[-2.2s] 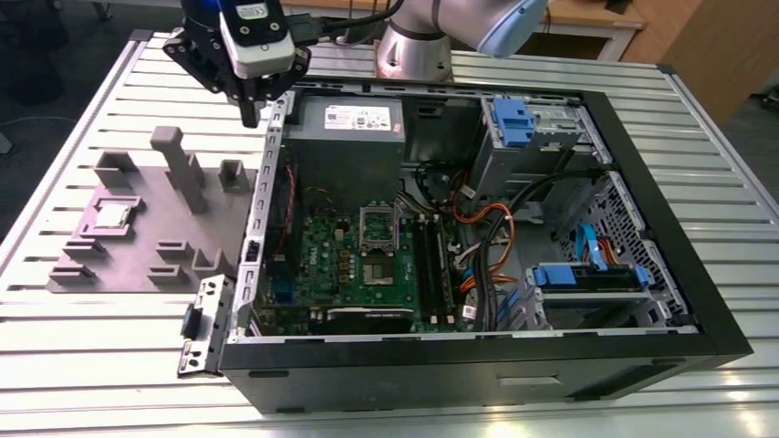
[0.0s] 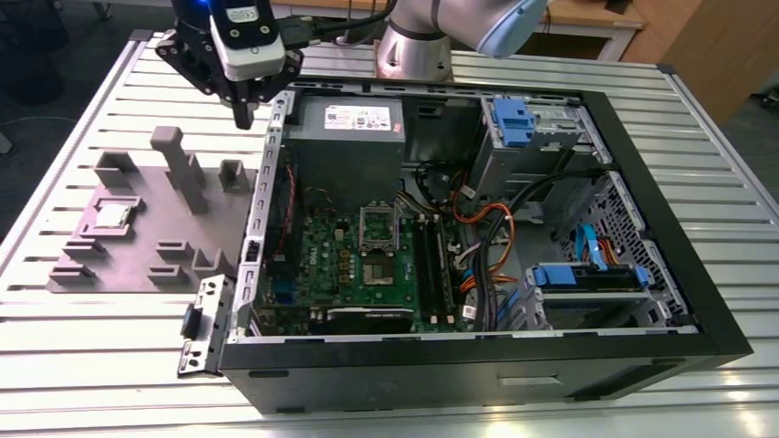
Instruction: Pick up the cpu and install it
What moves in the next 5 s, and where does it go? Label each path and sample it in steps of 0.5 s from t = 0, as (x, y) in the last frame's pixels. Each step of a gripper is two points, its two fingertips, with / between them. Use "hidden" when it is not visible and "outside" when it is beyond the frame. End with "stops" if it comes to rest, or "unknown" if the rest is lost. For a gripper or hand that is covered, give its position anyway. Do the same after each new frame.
gripper: (249, 130)/(249, 130) (248, 130)/(247, 130) (245, 130)/(245, 130) (245, 130)/(244, 130) (237, 130)/(237, 129) (222, 129)/(222, 129) (211, 129)/(211, 129) (203, 129)/(202, 129) (185, 129)/(184, 129) (169, 129)/(168, 129) (166, 130)/(166, 130)

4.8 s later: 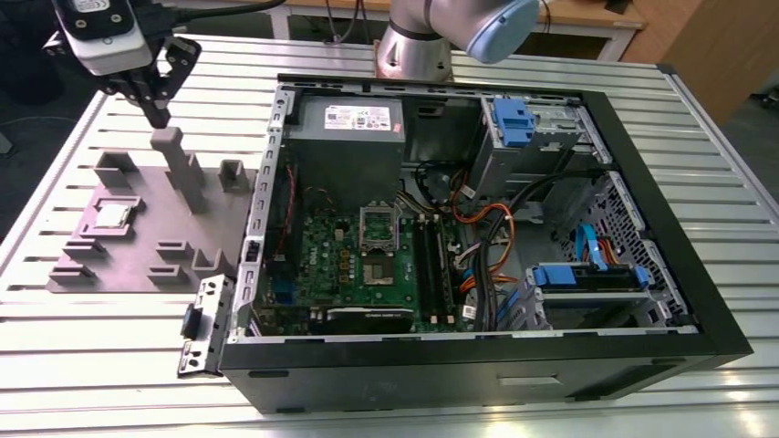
gripper: (167, 130)/(166, 130) (166, 130)/(165, 130) (166, 130)/(165, 130) (163, 130)/(162, 130) (161, 130)/(160, 130) (160, 130)/(159, 130) (152, 130)/(152, 130) (142, 130)/(141, 130) (131, 130)/(131, 130) (120, 130)/(120, 130) (106, 131)/(105, 131)

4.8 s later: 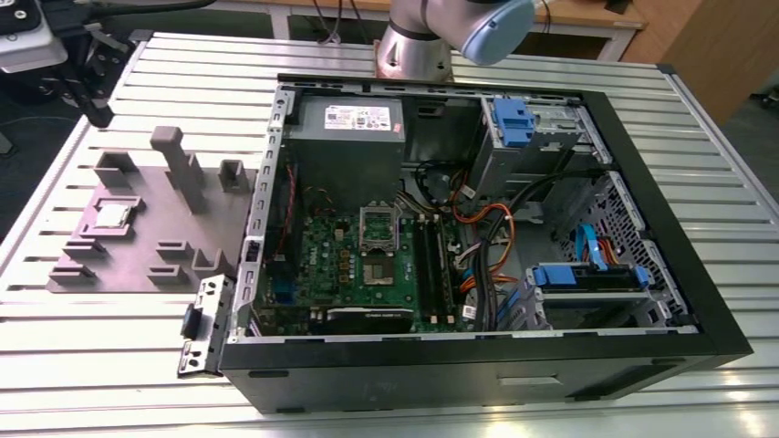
gripper: (112, 131)/(111, 131) (95, 131)/(94, 131) (81, 131)/(81, 131) (76, 132)/(75, 132) (75, 132)/(74, 132) (74, 132)/(74, 132) (68, 133)/(67, 133) (62, 133)/(61, 133) stops

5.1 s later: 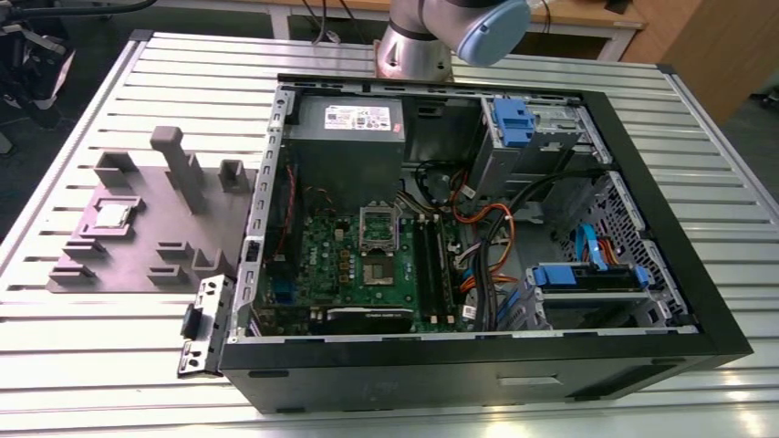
gripper: (59, 133)/(58, 133) (61, 133)/(57, 133) (70, 134)/(48, 133) (80, 137)/(40, 136) (83, 143)/(40, 143) (87, 149)/(45, 149) (89, 152)/(47, 152) stops

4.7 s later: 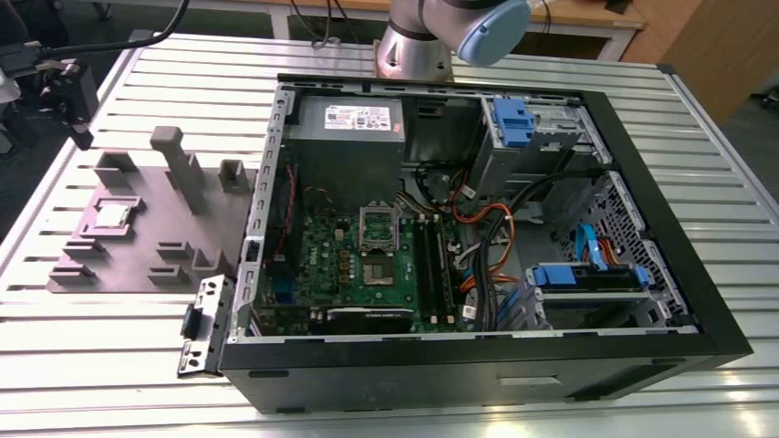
gripper: (92, 153)/(44, 153) (91, 157)/(42, 157) (89, 162)/(40, 162) (92, 169)/(44, 168) (99, 175)/(53, 174) (104, 179)/(58, 178) (104, 179)/(59, 178) (104, 179)/(59, 178) (105, 179)/(59, 178) (108, 183)/(62, 183) (113, 188)/(68, 188)

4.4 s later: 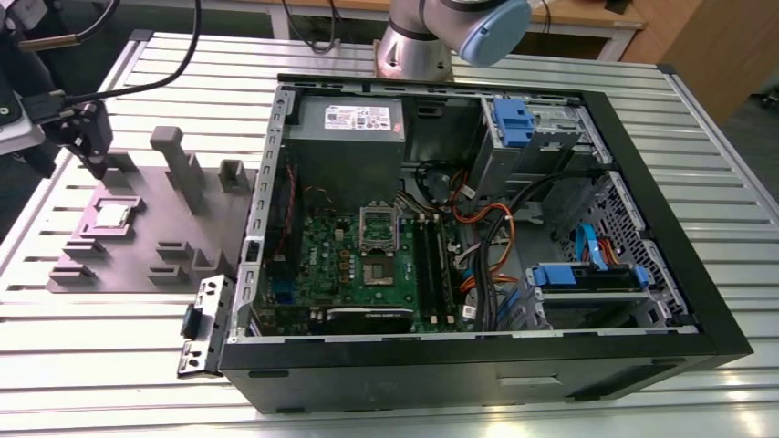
gripper: (107, 182)/(61, 182) (112, 187)/(67, 187) (117, 192)/(73, 192) (118, 193)/(74, 193) (121, 196)/(77, 196) (125, 200)/(82, 200) (127, 205)/(85, 205) (129, 209)/(87, 210) (132, 212)/(90, 213) (135, 215)/(94, 216) (136, 217)/(95, 218)

